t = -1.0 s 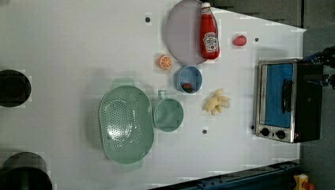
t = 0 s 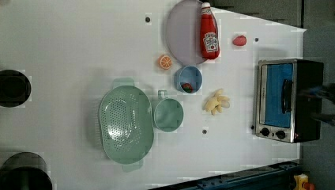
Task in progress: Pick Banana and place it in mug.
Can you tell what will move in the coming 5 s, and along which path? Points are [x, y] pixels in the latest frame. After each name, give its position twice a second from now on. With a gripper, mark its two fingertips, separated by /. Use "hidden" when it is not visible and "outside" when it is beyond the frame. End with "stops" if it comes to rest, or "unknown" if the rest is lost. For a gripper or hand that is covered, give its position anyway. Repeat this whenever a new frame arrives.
peeled yellow toy banana: [216, 102] [216, 102] [216, 102] [215, 103] [211, 101] [213, 98] [235, 100] [272, 100] [266, 107] [209, 125] [176, 124]
black robot gripper: [298, 93]/[311, 116] [234, 110]/[249, 126] [228, 101]/[244, 110] [215, 105]/[230, 111] [208, 102]/[218, 106] [211, 99]/[218, 102] [234, 102]/[240, 104] [271, 104]/[278, 107] [264, 111]/[272, 113] [208, 128]/[215, 130] [175, 126]/[182, 129]

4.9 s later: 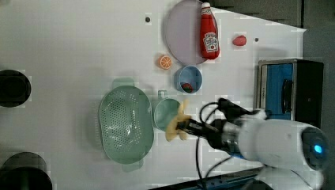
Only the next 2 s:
peeled yellow toy banana: [178, 123] [171, 125] [164, 113] stops
black robot gripper: [176, 125]/[183, 129] [170, 126]/[179, 131] [177, 113]/[195, 126] [225, 97]/[242, 116] [251, 88]/[266, 111]

